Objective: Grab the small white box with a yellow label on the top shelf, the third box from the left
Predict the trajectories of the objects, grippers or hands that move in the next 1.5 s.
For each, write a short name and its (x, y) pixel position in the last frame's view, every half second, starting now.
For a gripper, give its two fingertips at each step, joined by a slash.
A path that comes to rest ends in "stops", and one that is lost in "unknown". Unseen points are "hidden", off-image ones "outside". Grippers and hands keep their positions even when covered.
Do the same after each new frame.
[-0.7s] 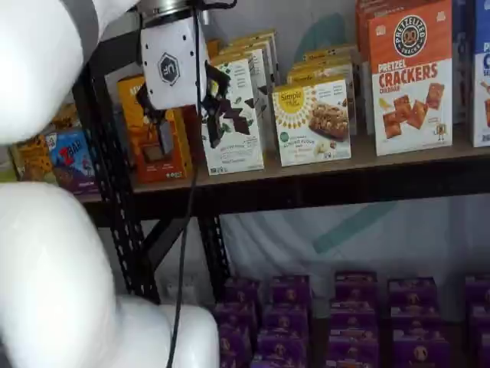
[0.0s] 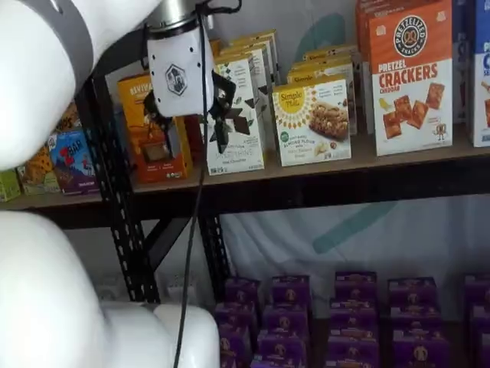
robot gripper: (174, 159)/(222, 152) (198, 141)/(245, 133) (218, 127)/(265, 118) (235, 114)/(281, 104)

